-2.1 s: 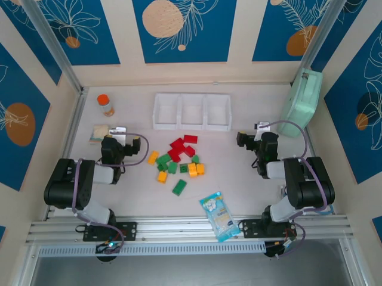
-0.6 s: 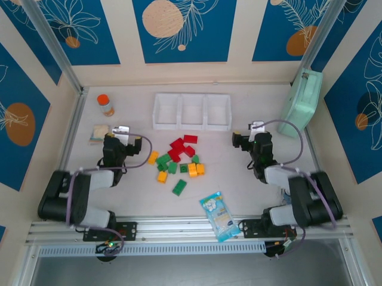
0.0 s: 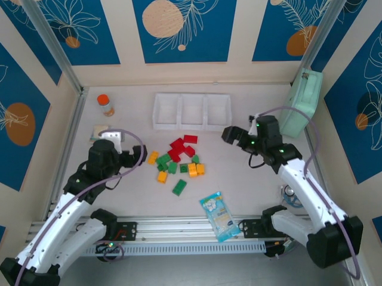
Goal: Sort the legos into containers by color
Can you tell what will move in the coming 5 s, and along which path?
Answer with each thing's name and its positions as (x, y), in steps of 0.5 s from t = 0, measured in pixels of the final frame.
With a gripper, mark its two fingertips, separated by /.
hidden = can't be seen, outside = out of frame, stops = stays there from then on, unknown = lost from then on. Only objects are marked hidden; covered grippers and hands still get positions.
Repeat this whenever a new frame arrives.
small yellow brick: (201, 169) (201, 169) (200, 169) (200, 170) (202, 170) (204, 170) hidden (216, 111) (215, 114) stops
robot's left gripper: (121, 147)/(143, 146) (121, 166)/(142, 165) (124, 167)/(144, 167) (124, 166)/(144, 167) (124, 166)/(144, 167) (124, 166)/(144, 167) (126, 166)/(146, 167) (126, 167)/(146, 167) (128, 167)/(147, 168) (128, 169)/(148, 170) (124, 167)/(144, 168)
robot's right gripper: (225, 134)/(242, 141) (202, 163)/(220, 165) (199, 165)/(214, 165) (199, 169)/(213, 169) (195, 170)/(208, 170) (201, 171)/(209, 170) (202, 148)/(208, 147) (214, 113)/(220, 113) (209, 112)/(222, 110) (203, 119)/(221, 118) (191, 157)/(208, 160)

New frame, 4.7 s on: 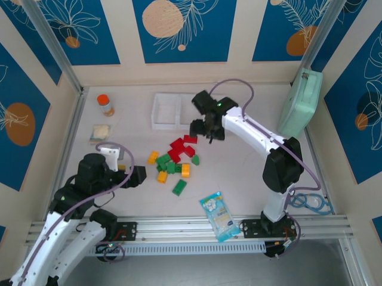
small green brick: (195, 160) (195, 160) (197, 161) (200, 162) (201, 163) hidden hidden (187, 113) (186, 115) stops
robot's left gripper: (126, 167)/(145, 168) (124, 167)/(143, 168) (126, 167)/(145, 169) (135, 169)/(152, 172) (136, 168)/(153, 172) (136, 168)/(153, 171) (137, 167)/(154, 171) (135, 166)/(152, 169) stops
robot's right gripper: (197, 136)/(215, 137) (193, 155)/(209, 158) (195, 158)/(207, 161) (197, 162)/(205, 163) (199, 160)/(205, 160) (191, 110)/(197, 111) (186, 107)/(191, 108) (181, 109)/(195, 113) (177, 130)/(198, 133) (174, 174)/(194, 174) (183, 176)/(196, 175)

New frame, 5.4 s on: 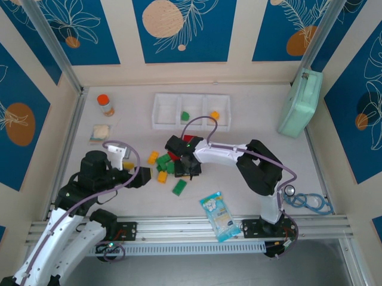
rounded yellow brick: (186, 170) hidden hidden hidden (212, 105) (211, 109) stops
robot's left gripper: (134, 165)/(151, 169) (132, 164)/(149, 168) (132, 164)/(149, 168) (132, 165)/(150, 169) (132, 165)/(150, 169) (130, 165)/(149, 168) (127, 166)/(147, 168) (134, 175)/(152, 173) (148, 176)/(165, 177) (154, 175)/(168, 178) (159, 176)/(167, 178)
robot's right gripper: (182, 174)/(192, 173) (186, 166)/(192, 166) (205, 119)/(211, 119) (207, 113)/(213, 114) (206, 103)/(215, 106) (202, 106)/(219, 113) (199, 110)/(216, 115) (205, 153)/(222, 156) (211, 158)/(228, 162) (215, 160)/(233, 164) (217, 161)/(236, 165)

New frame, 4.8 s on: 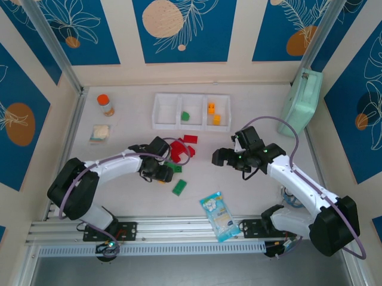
yellow brick: (162, 177) (164, 179) hidden hidden hidden (221, 109) stops
robot's left gripper: (156, 175)/(168, 178) (163, 177)/(168, 179) (194, 132)/(199, 133) (211, 113)/(217, 115) (214, 99)/(224, 99) (199, 111)/(215, 113) (177, 165)/(195, 177) (172, 181)/(185, 190) (170, 186)/(183, 194) (176, 188)/(182, 191) (178, 151)/(183, 153)
robot's right gripper: (216, 161)/(235, 165) (220, 160)/(240, 164) (225, 152)/(245, 157) (231, 157)/(252, 160) (235, 159)/(256, 161) (235, 157)/(255, 162) (235, 153)/(255, 159) stops

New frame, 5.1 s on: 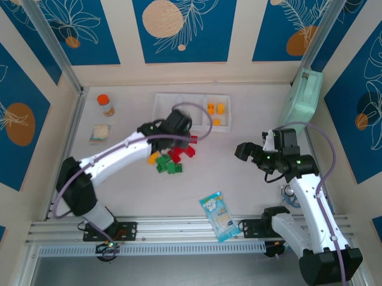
robot's left gripper: (178, 136)/(184, 138) (191, 107)/(196, 107) (188, 111)/(201, 110) (170, 132)/(186, 133) (166, 165)/(182, 165) (168, 161)/(179, 160) (168, 161)/(178, 161) (168, 163)/(178, 164) (168, 163)/(176, 164) (172, 167)/(181, 167) (165, 168)/(172, 169)
robot's right gripper: (238, 153)/(256, 161) (238, 151)/(255, 160) (237, 153)/(252, 161) (236, 153)/(252, 160) (235, 154)/(251, 161) (232, 158)/(248, 164) (232, 158)/(248, 164) (232, 157)/(248, 165) stops

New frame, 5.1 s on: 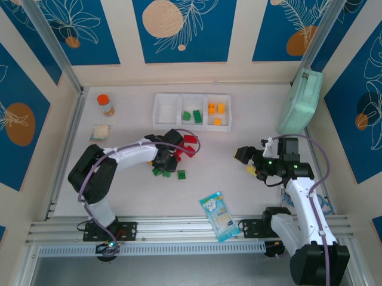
green brick: (167, 172) hidden hidden hidden hidden hidden (187, 113) stops
robot's left gripper: (165, 167)/(171, 169) (169, 144)/(175, 145) (186, 112)/(192, 112) (185, 108)/(194, 108) (169, 119)/(189, 120) (166, 169)/(186, 172) (173, 174)/(187, 174) (175, 174)/(184, 173) (179, 162)/(185, 163) (183, 110)/(188, 110) (188, 106)/(198, 107)
robot's right gripper: (235, 156)/(247, 168) (235, 155)/(247, 166) (235, 154)/(247, 165) (236, 156)/(250, 167) (237, 156)/(250, 167) (235, 155)/(248, 166) (234, 157)/(247, 168) (233, 158)/(247, 167) (232, 158)/(246, 167) (229, 159)/(244, 168) (229, 162)/(245, 171)

